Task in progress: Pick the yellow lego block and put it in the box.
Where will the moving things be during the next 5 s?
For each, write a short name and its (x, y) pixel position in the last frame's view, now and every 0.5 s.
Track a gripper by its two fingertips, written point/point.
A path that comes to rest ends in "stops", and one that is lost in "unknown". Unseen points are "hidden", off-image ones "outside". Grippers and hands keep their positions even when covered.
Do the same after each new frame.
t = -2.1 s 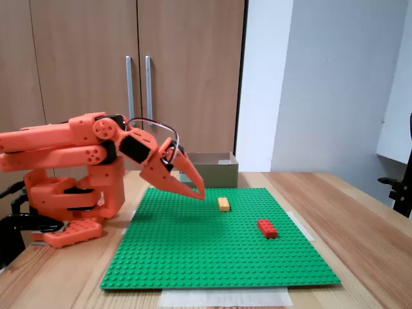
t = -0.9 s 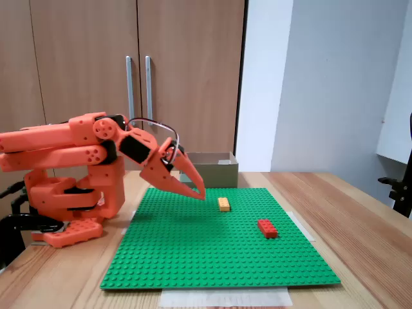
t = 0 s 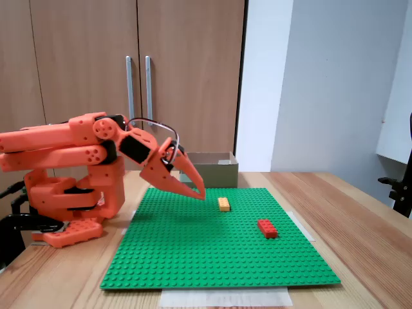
gripper: (200, 210)/(200, 210) (200, 210)/(200, 210) (200, 210)/(200, 210) (200, 210)/(200, 210) (200, 210)/(200, 210) (200, 210)/(200, 210) (200, 210)/(200, 210) (200, 210)/(200, 210) (200, 210)/(200, 210) (198, 212)/(198, 212) (194, 199)/(195, 198)

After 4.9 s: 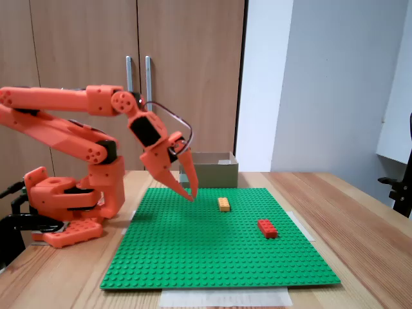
yellow lego block: (223, 204) (223, 204) (223, 204) (223, 204) (223, 204) (223, 204) (223, 204) (223, 204) (223, 204) (223, 197) (222, 184)
gripper: (194, 203)/(194, 203) (199, 181)/(203, 179) (205, 175)/(229, 171) (207, 180)/(237, 182) (206, 198)/(234, 199) (210, 205)/(235, 205) (215, 206)/(234, 206) (217, 206)/(230, 206) (219, 208)/(229, 208) (219, 208)/(226, 208) (219, 200)/(225, 200)

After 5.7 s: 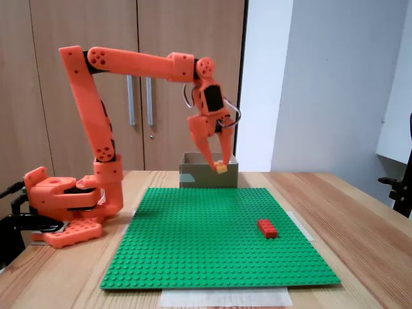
yellow lego block: (220, 167) (217, 151) (214, 135) (212, 126) hidden hidden hidden hidden hidden hidden hidden
gripper: (217, 171)/(224, 169) (218, 139)/(224, 136) (207, 124)/(211, 120) (209, 139)/(212, 136) (202, 157)/(206, 155) (204, 167)/(207, 165) (208, 178)/(211, 176) (207, 178)/(211, 176) (210, 159)/(215, 155) (213, 141)/(215, 139) (232, 139)/(232, 138)

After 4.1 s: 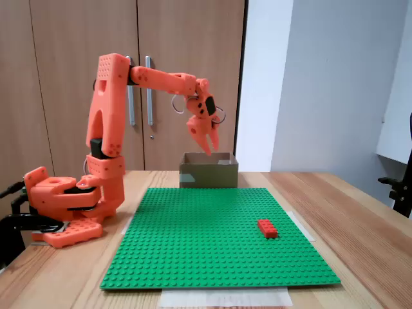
gripper: (210, 156)/(215, 152) (216, 139)/(217, 138) (235, 140)/(235, 140) (231, 133)/(231, 132) (214, 172)/(214, 172) (204, 202)/(204, 202) (198, 211)/(198, 211) stops

